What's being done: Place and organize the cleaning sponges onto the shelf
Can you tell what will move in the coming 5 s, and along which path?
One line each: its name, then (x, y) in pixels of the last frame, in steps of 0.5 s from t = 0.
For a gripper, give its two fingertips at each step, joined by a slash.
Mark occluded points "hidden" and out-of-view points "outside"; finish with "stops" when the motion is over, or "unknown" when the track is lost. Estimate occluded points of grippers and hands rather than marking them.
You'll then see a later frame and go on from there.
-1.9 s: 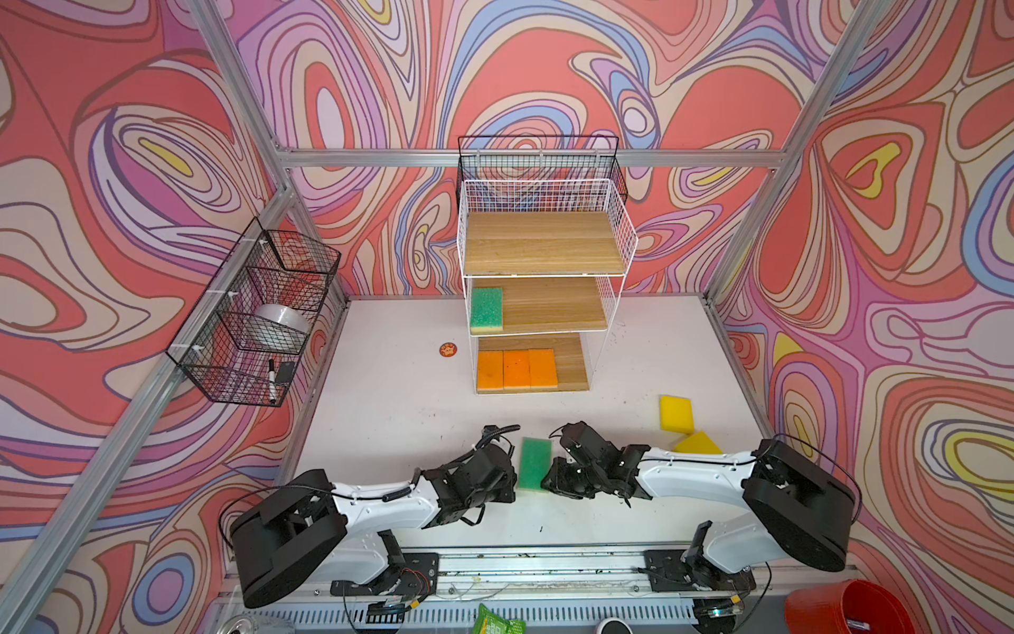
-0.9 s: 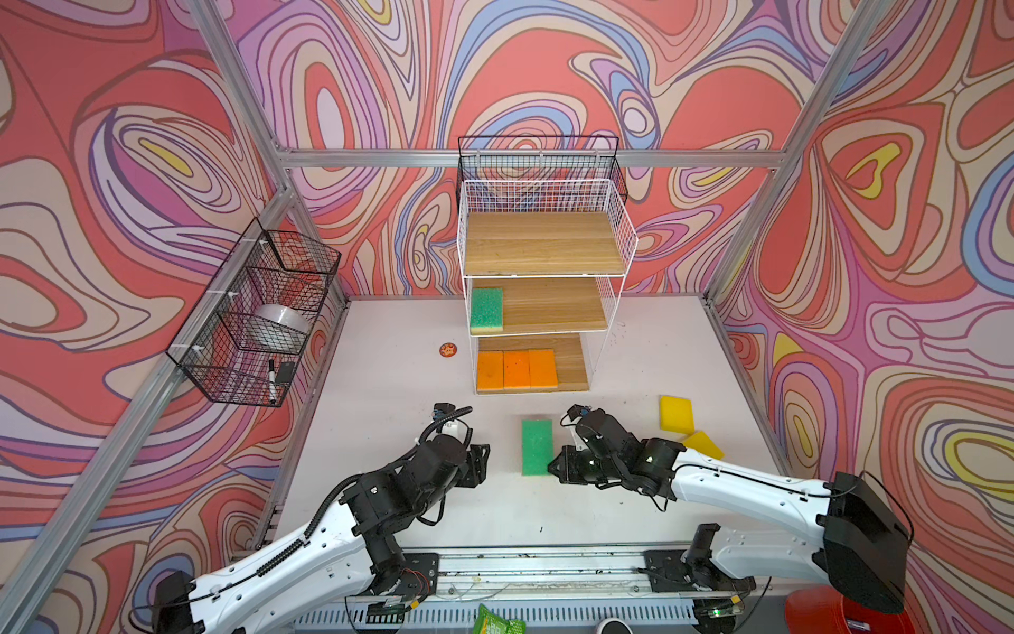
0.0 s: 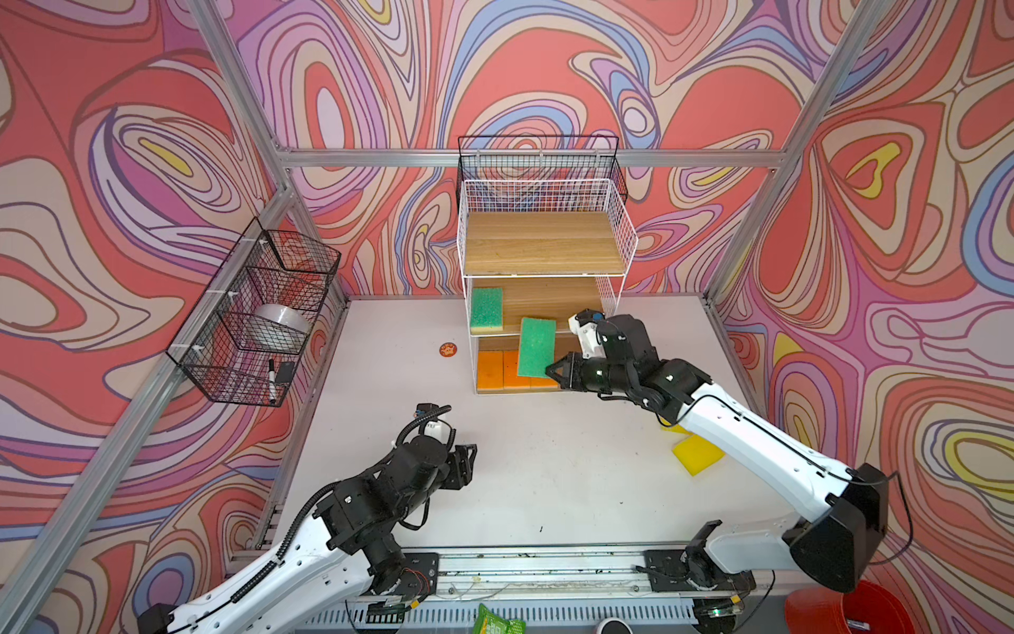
green sponge: (537, 347) (523, 325) (526, 317) (525, 313) (523, 308) (521, 304) (520, 304) (521, 310) stops
robot's right gripper: (547, 371)/(547, 371) (533, 347)/(533, 347) (536, 338)/(536, 338) (537, 335)/(537, 335) (532, 332)/(532, 332) (530, 325)/(530, 325) (526, 323)/(536, 325) (528, 322)/(537, 324) (524, 322)/(540, 325) (526, 325)/(538, 326) (532, 327)/(534, 328)

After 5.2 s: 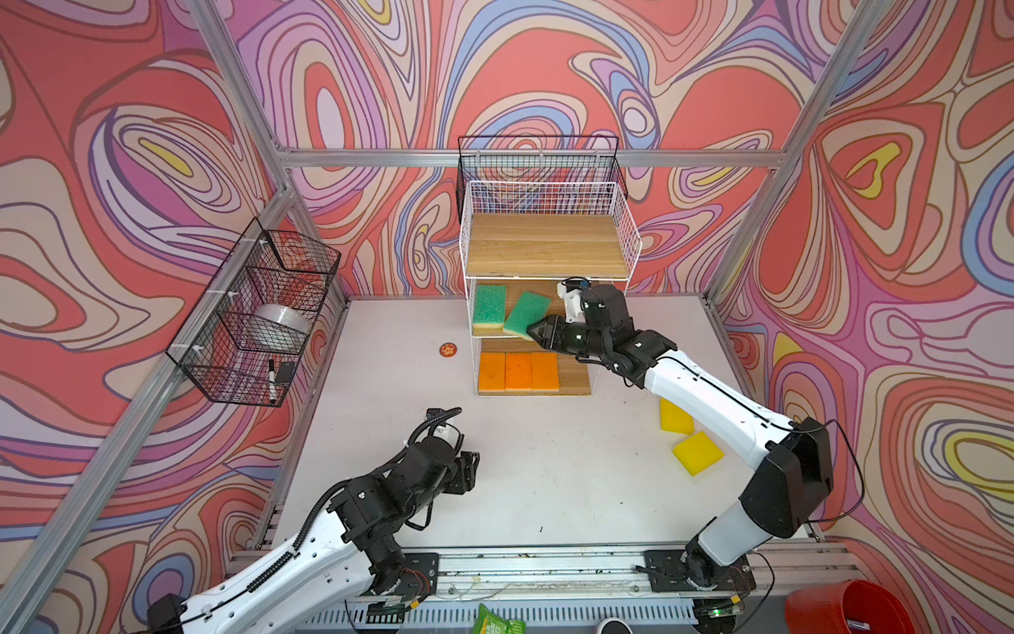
robot's right gripper: (529, 329)/(538, 331) (530, 332)/(545, 337) (542, 350)/(559, 353) (541, 361)/(559, 349) (528, 347)/(548, 329) (522, 339)/(545, 321) (519, 333)/(543, 316) (516, 334)/(541, 315) (514, 336)/(538, 316) (517, 335)/(542, 315) (521, 331)/(547, 312)

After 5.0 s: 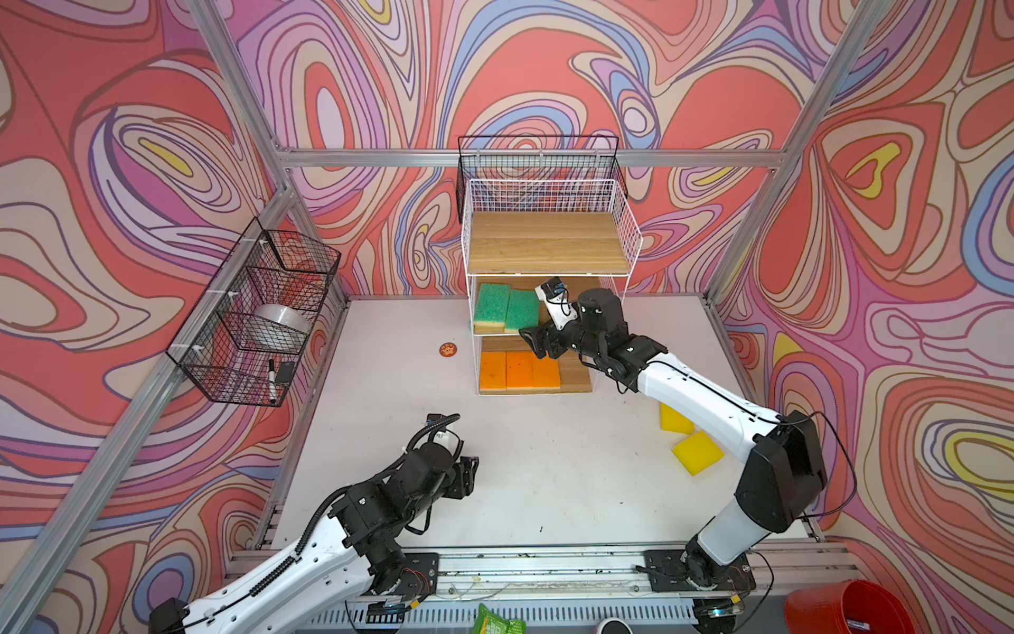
yellow sponge: (677, 414) (677, 414) (677, 414) (677, 414) (677, 414) (677, 414) (677, 414) (676, 414) (675, 414) hidden (694, 309)
robot's left gripper: (451, 458)/(478, 460) (451, 458)/(478, 460) (450, 457)/(478, 460) (451, 458)/(478, 461) (452, 458)/(479, 461) (461, 447)/(493, 451) (469, 452)/(501, 457) (476, 457)/(507, 461) (482, 458)/(512, 462) (481, 442)/(512, 446) (466, 417)/(499, 422)
robot's right gripper: (521, 331)/(547, 312) (522, 330)/(549, 312) (521, 327)/(549, 310) (524, 327)/(554, 306) (538, 336)/(569, 316) (585, 366)/(619, 357) (648, 392)/(679, 402) (649, 407)/(673, 413) (658, 418)/(665, 420) (673, 386)/(673, 386) (687, 317)/(688, 317)

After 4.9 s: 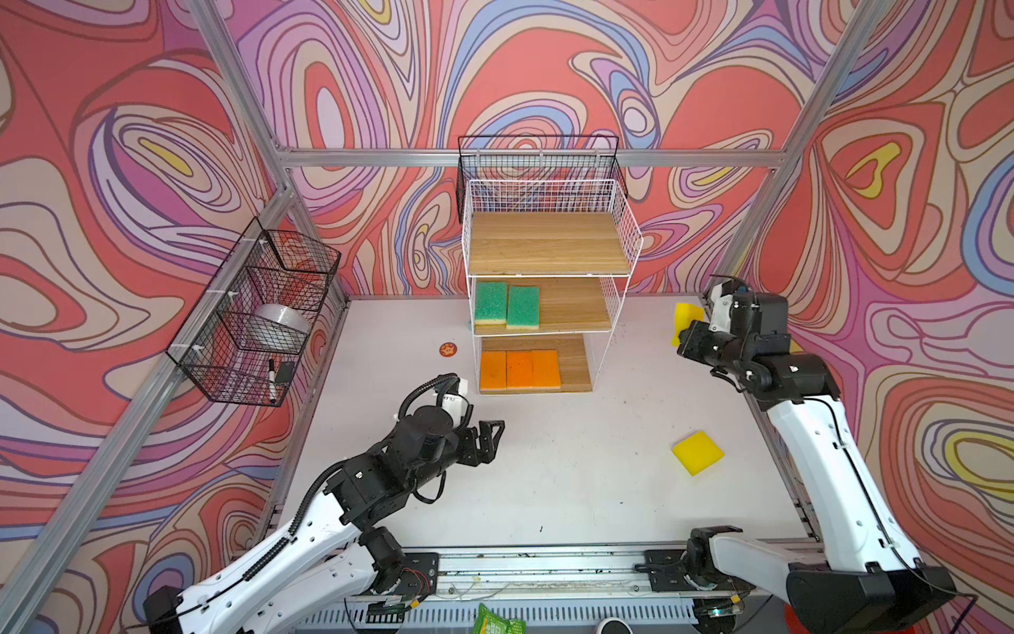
yellow sponge: (688, 327) (700, 245) (598, 225) (532, 233) (520, 232) (498, 244) stops
robot's left gripper: (471, 420)/(504, 425) (454, 412)/(489, 417) (449, 388)/(487, 393) (439, 377)/(476, 377) (443, 381)/(479, 381) (443, 382)/(479, 382) (442, 383)/(479, 383) (440, 385)/(477, 385) stops
robot's right gripper: (682, 334)/(683, 334) (710, 255)/(710, 255) (593, 237)/(593, 237) (535, 246)/(536, 246) (515, 246)/(532, 246) (510, 248)/(532, 246) (506, 250)/(528, 248) (496, 242)/(518, 240) (497, 238)/(522, 233) (515, 249)/(536, 243) (509, 249)/(527, 244)

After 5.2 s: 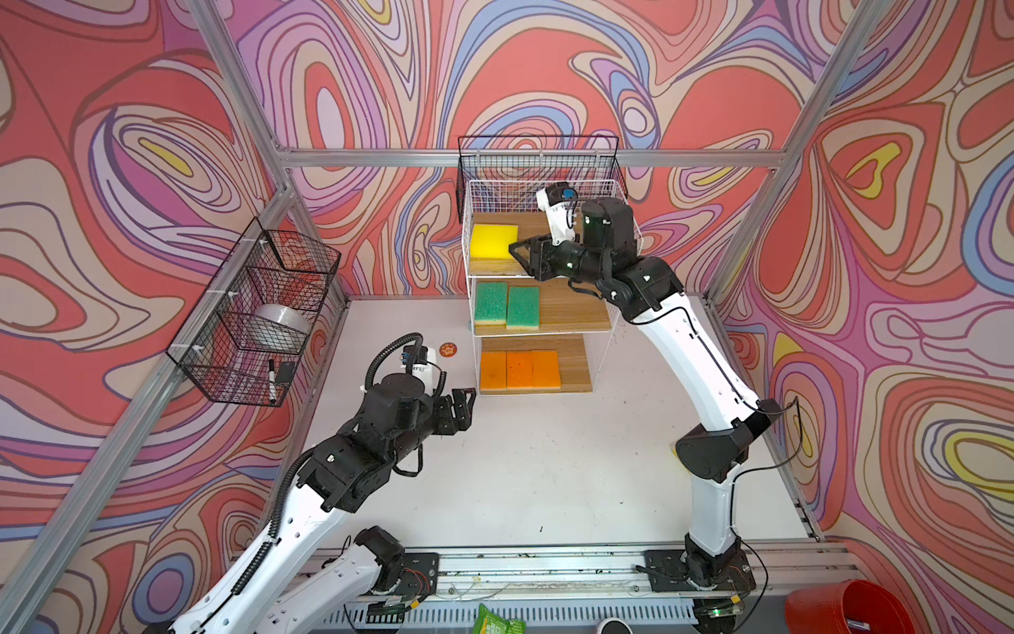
robot's left gripper: (439, 392)/(475, 392) (440, 392)/(476, 392) (439, 393)/(475, 393) (439, 395)/(474, 395) (437, 395)/(473, 395) (438, 395)/(474, 395) (441, 395)/(479, 396) (455, 426)/(493, 426) (466, 451)/(501, 450) (474, 455)/(507, 454) (475, 454)/(507, 453)
robot's right gripper: (510, 248)/(524, 245) (517, 247)/(517, 247) (522, 247)/(522, 247) (524, 255)/(524, 255) (519, 259)/(519, 259) (517, 264)/(521, 262) (538, 278)/(553, 272) (603, 370)/(621, 370) (665, 416)/(687, 426) (669, 432)/(692, 446) (674, 447)/(674, 447)

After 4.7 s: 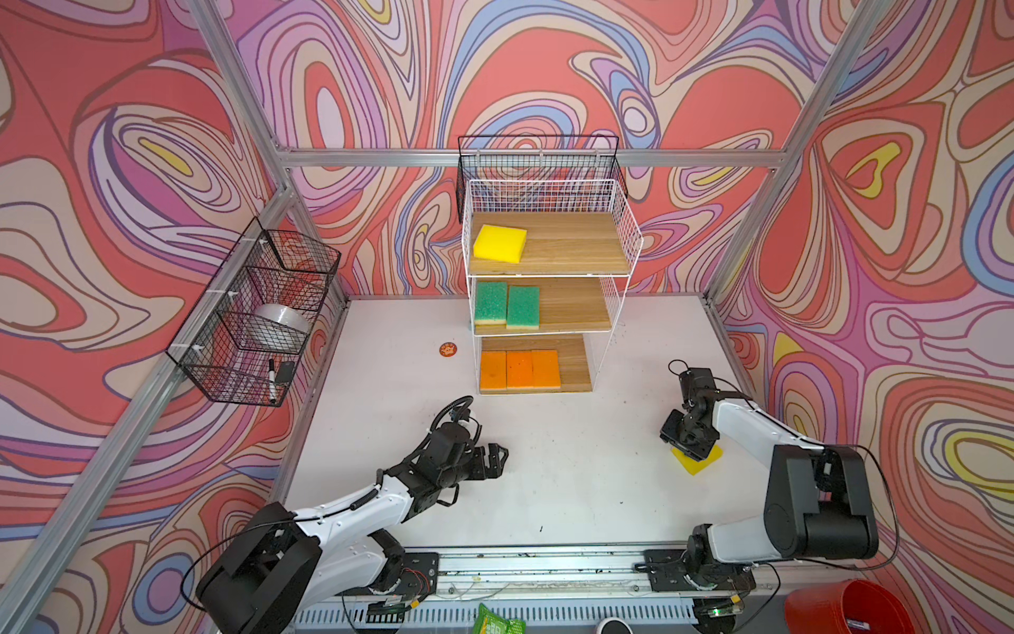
yellow sponge: (697, 452) (660, 444) (603, 441) (569, 454) (569, 451) (569, 450) (567, 448) (563, 429) (562, 382) (569, 309) (574, 238)
robot's left gripper: (475, 454)/(507, 454) (474, 454)/(506, 453) (463, 453)/(496, 449) (456, 457)/(489, 452) (457, 459)/(491, 453) (459, 455)/(493, 450) (459, 453)/(493, 448) (457, 450)/(491, 445) (442, 412)/(480, 410) (431, 379)/(473, 380) (438, 360)/(481, 363)
robot's right gripper: (667, 441)/(683, 452) (668, 443)/(668, 443) (588, 446)/(588, 446) (538, 439)/(559, 441) (569, 451)/(585, 457) (572, 466)/(586, 472) (573, 468)/(579, 471) (570, 446)/(570, 446) (575, 402)/(575, 402) (582, 333)/(582, 333) (584, 264)/(584, 264)

